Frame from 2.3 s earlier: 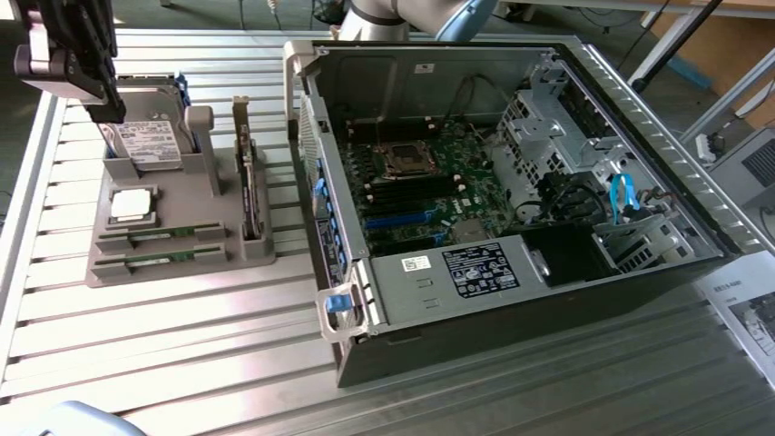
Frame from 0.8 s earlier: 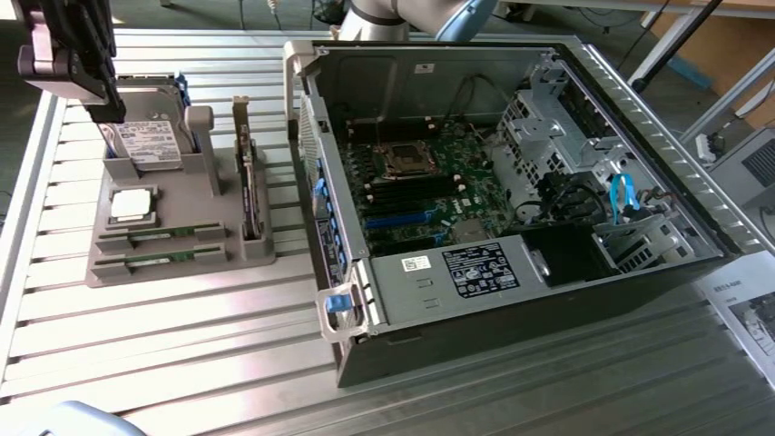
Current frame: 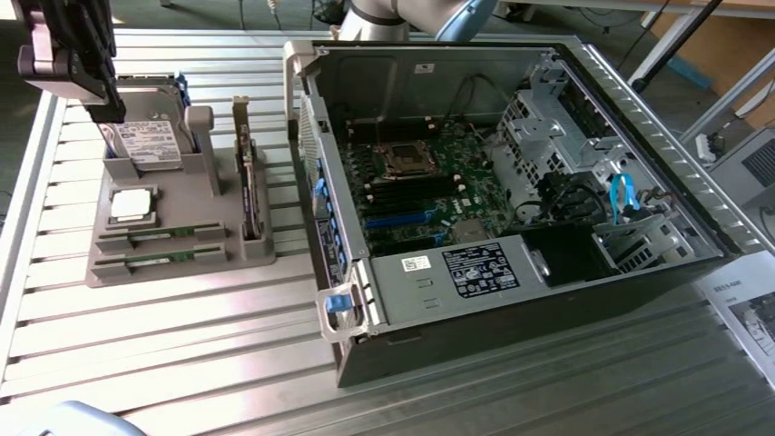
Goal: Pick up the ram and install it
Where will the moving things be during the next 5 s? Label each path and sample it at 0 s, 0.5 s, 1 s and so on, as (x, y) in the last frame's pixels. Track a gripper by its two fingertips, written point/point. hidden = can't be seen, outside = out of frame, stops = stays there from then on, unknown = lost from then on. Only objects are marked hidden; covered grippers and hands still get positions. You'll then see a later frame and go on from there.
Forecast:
gripper: (114, 113)/(113, 117) (114, 110)/(112, 120) (114, 110)/(112, 120) (115, 111)/(113, 121) (117, 116)/(115, 126) (119, 121)/(117, 131) (121, 125)/(119, 136) (128, 140)/(126, 150) (138, 163)/(137, 173) stops

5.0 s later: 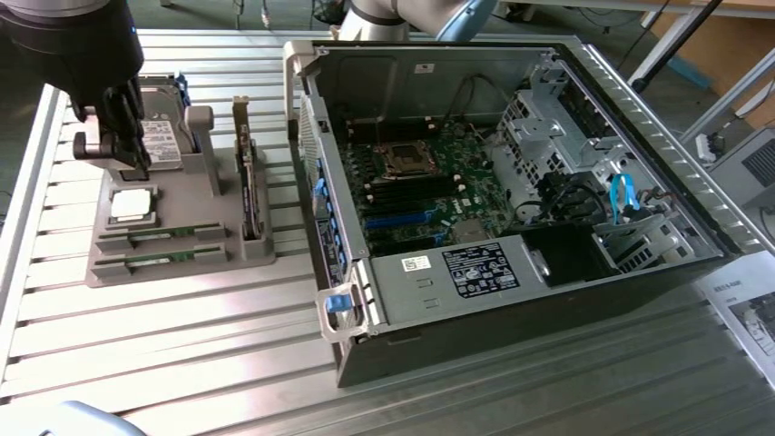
gripper: (139, 166)/(138, 177) (141, 170)/(140, 181) (143, 175)/(142, 185) (145, 179)/(144, 189) (147, 184)/(146, 194) (149, 188)/(148, 198) (151, 191)/(149, 201) (152, 194)/(151, 204) stops

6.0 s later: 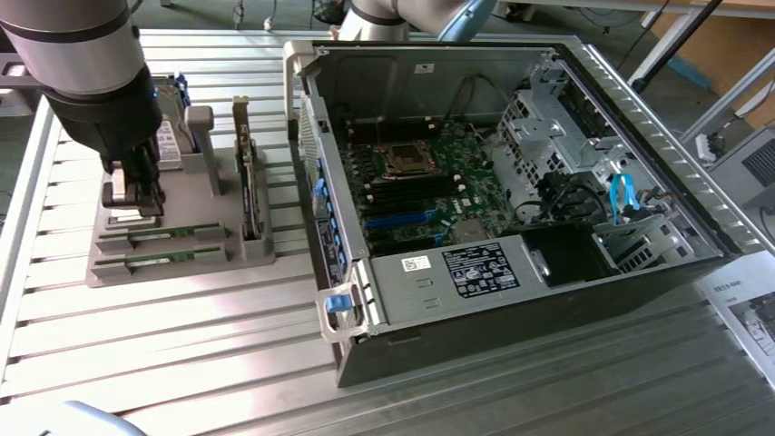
gripper: (154, 203)/(152, 213) (153, 208)/(152, 218) (153, 212)/(152, 222) (153, 216)/(152, 227) (153, 221)/(152, 231) (153, 224)/(151, 234) (153, 224)/(152, 235) (154, 226)/(152, 236) (155, 228)/(153, 238) stops

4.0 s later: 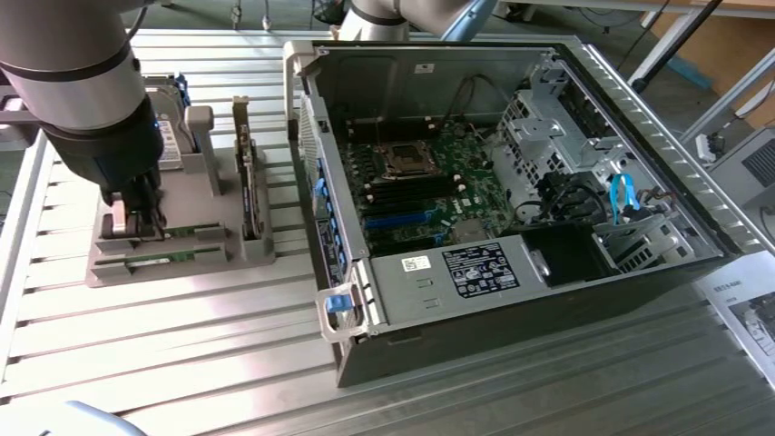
gripper: (155, 228)/(153, 238) (156, 230)/(154, 240) (157, 232)/(156, 243) (157, 233)/(156, 243) (157, 233)/(156, 244) (157, 235)/(156, 245) (157, 237)/(156, 247) (157, 237)/(156, 248) stops

